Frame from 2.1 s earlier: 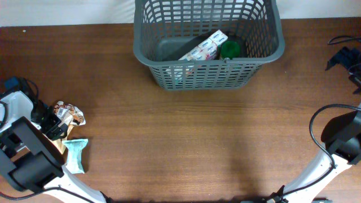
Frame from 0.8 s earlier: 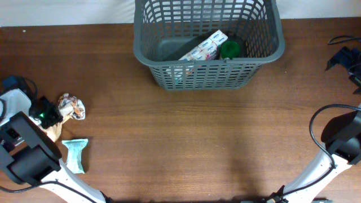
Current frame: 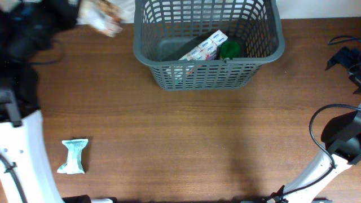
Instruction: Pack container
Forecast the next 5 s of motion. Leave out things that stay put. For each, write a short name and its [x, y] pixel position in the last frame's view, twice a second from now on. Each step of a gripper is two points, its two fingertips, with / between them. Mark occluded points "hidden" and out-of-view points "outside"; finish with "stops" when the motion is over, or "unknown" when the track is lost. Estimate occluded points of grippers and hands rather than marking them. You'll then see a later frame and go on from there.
brown and white snack bag: [100, 16] [153, 28] [172, 37] [185, 45] [184, 48] stops
robot's left gripper: outside outside [184, 29]/[185, 28] [175, 26]/[198, 18] [115, 12]/outside [43, 75]/[60, 36] [55, 134]/[48, 97] [77, 154]/[54, 136] [80, 154]/[56, 141] [69, 158]/[44, 144] [75, 160]/[50, 147]

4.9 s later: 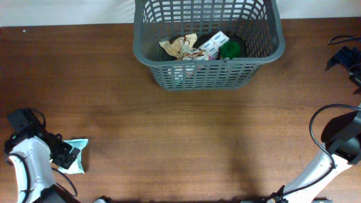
teal packet: [74, 156] [74, 156] [74, 156] [74, 156] [74, 156] [68, 138] [46, 57] [52, 9] [100, 12] [149, 16] [175, 26]
robot's left gripper: [74, 159]/[48, 146] [78, 156]/[54, 143] [75, 153]/[57, 143] [80, 156]/[56, 143] [86, 161]/[67, 151] [76, 156]/[76, 156] [17, 71]/[17, 71] outside outside [177, 9]/[178, 9] [172, 18]/[179, 18]

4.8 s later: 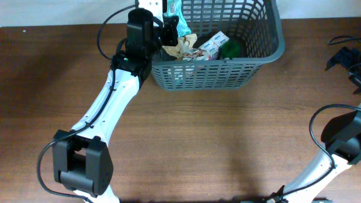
teal packet: [178, 17] [171, 39] [166, 56] stops
robot's left gripper: [175, 18]/[176, 18] [170, 12]/[182, 13] outside/[157, 0] [53, 58]/[82, 51] [64, 112]/[90, 103] [88, 149]/[110, 140] [100, 160]/[125, 147] [104, 163]/[128, 149] [97, 141]/[123, 132] [95, 130]/[124, 126] [94, 131]/[124, 131]

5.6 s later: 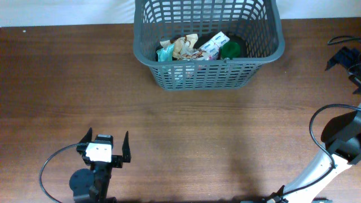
robot's left gripper: [95, 130]/[126, 132] [87, 134]/[117, 131] [86, 134]/[117, 131] [99, 131]/[130, 133] stops
robot's right gripper: [329, 71]/[353, 91] [329, 71]/[353, 91] [329, 71]/[353, 91] [329, 71]/[353, 91] [329, 71]/[353, 91] [329, 71]/[353, 91] [329, 71]/[353, 91] [343, 51]/outside outside [321, 90]/[357, 105] [292, 110]/[328, 115]

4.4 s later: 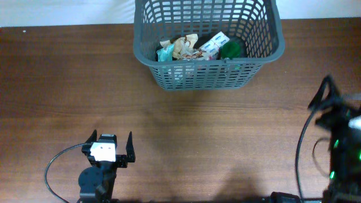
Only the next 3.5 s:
robot's right gripper: [328, 79]/outside [295, 108]/[332, 114] [284, 114]/[318, 117] [273, 115]/[304, 118] [262, 120]/[291, 121] [257, 122]/[288, 120] stops

